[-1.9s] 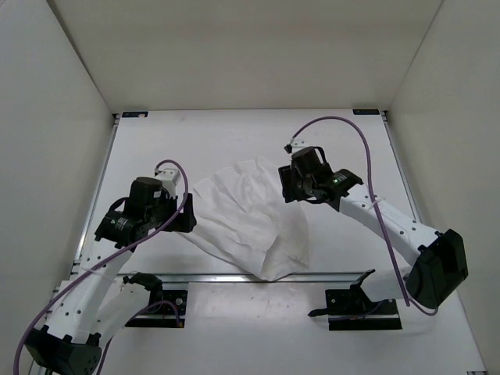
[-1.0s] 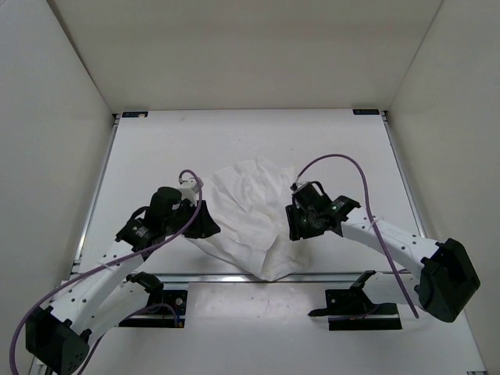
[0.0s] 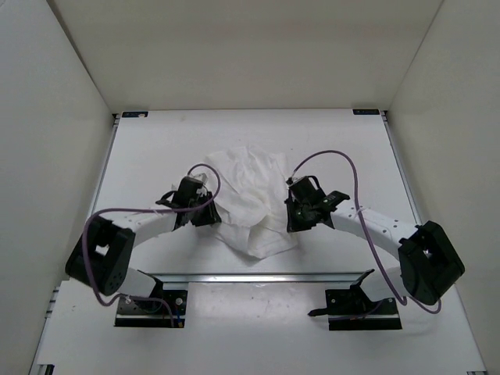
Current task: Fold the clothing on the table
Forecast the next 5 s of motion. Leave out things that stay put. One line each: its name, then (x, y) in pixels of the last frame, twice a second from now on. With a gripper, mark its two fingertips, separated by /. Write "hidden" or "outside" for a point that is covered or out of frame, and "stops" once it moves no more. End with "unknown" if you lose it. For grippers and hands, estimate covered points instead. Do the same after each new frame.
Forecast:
white pleated skirt: (245, 201) (240, 192) (236, 190) (236, 190) (236, 190) (238, 171) (243, 184) (245, 196) (245, 196) (246, 192) (249, 197)
left gripper: (221, 221)/(213, 225) (226, 208)/(219, 212) (239, 218)/(226, 223) (238, 220)/(226, 225) (238, 222)/(229, 226) (227, 172)/(224, 174) (212, 212)/(203, 217) (209, 246)/(196, 252) (216, 244)/(204, 250) (213, 232)/(209, 235) (207, 181)/(206, 183)
right gripper: (287, 230)/(288, 232) (279, 233)/(281, 236) (273, 231)/(275, 234) (274, 232)/(276, 234) (274, 232)/(276, 234) (279, 197)/(281, 200) (296, 216)/(305, 219) (295, 238)/(310, 241) (291, 238)/(303, 241) (294, 229)/(298, 231) (299, 179)/(301, 182)

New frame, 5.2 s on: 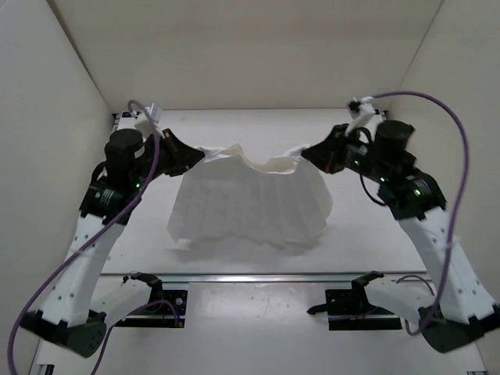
white pleated skirt: (250, 200) (242, 157) (246, 167) (251, 203) (256, 215) (261, 220) (259, 198) (258, 159) (258, 205) (261, 212) (264, 203)
left gripper: (205, 154)/(203, 156) (212, 143)/(211, 145) (210, 202)/(209, 204) (209, 244)/(207, 245) (209, 240)/(207, 242) (213, 226)/(211, 228) (213, 197)/(211, 199) (209, 173)/(207, 176) (214, 240)/(213, 243) (214, 229)/(212, 232) (215, 187)/(209, 193)
right gripper: (301, 152)/(302, 155) (289, 137)/(291, 139) (298, 194)/(299, 196) (300, 241)/(302, 243) (309, 240)/(311, 243) (313, 230)/(315, 232) (310, 203)/(312, 205) (312, 172)/(313, 175) (309, 237)/(311, 240) (313, 234)/(314, 237) (310, 193)/(318, 198)

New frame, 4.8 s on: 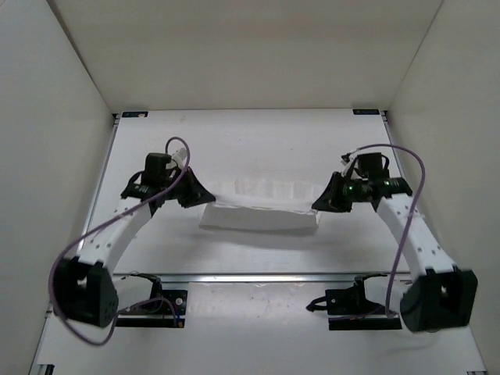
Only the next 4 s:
white pleated skirt: (262, 205) (266, 199) (266, 199) (266, 199) (271, 192) (258, 189) (254, 190) (252, 192) (250, 194)
left gripper: (216, 198)/(214, 201) (213, 172)/(203, 182) (215, 218)/(201, 227) (219, 214)/(206, 224) (230, 213)/(228, 216) (234, 210)/(232, 212) (236, 209)/(234, 211) (225, 207)/(220, 212) (212, 205)/(204, 213)
right gripper: (311, 206)/(312, 209) (308, 174)/(325, 182) (312, 217)/(327, 229) (310, 214)/(319, 224) (318, 185)/(320, 188) (261, 180)/(263, 182) (233, 197)/(235, 199) stops

